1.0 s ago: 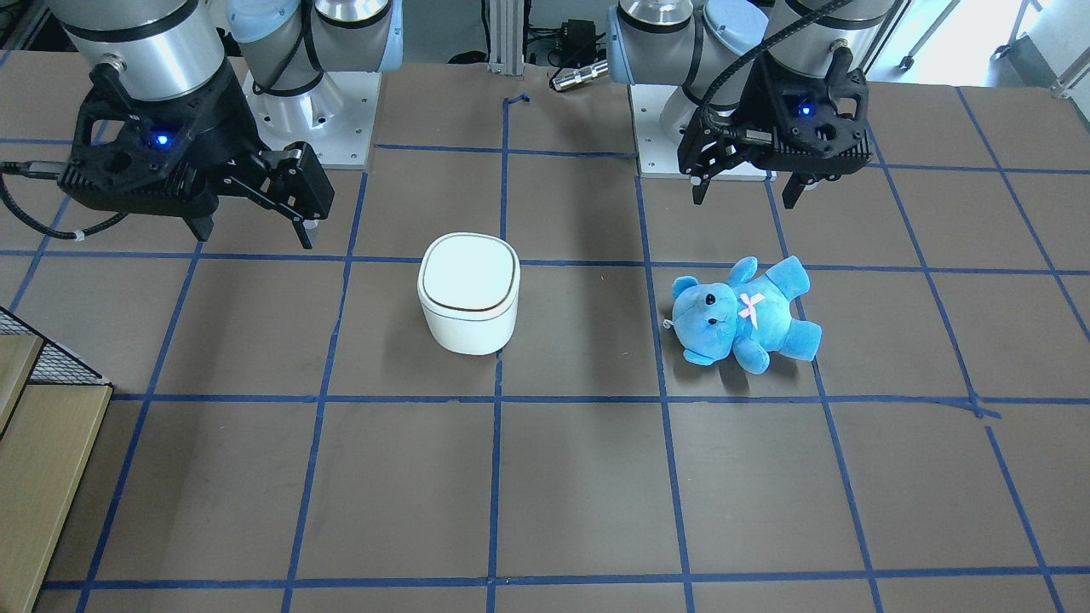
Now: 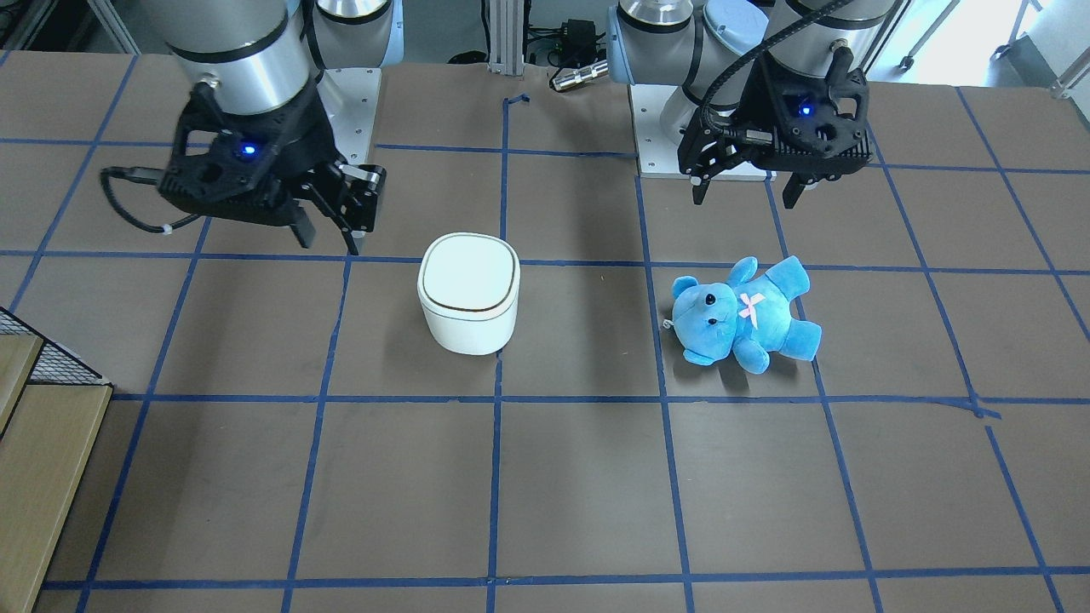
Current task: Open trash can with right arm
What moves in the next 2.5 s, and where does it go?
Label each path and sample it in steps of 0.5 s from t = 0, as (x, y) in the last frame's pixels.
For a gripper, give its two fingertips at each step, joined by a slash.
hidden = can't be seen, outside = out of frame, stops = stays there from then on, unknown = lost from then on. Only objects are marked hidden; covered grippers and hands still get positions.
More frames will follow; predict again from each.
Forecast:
left gripper: (307, 245)/(354, 254) (428, 261)/(433, 263) (441, 267)/(446, 269) (450, 271)/(456, 273) (430, 259)/(441, 263) (419, 252)/(433, 257)

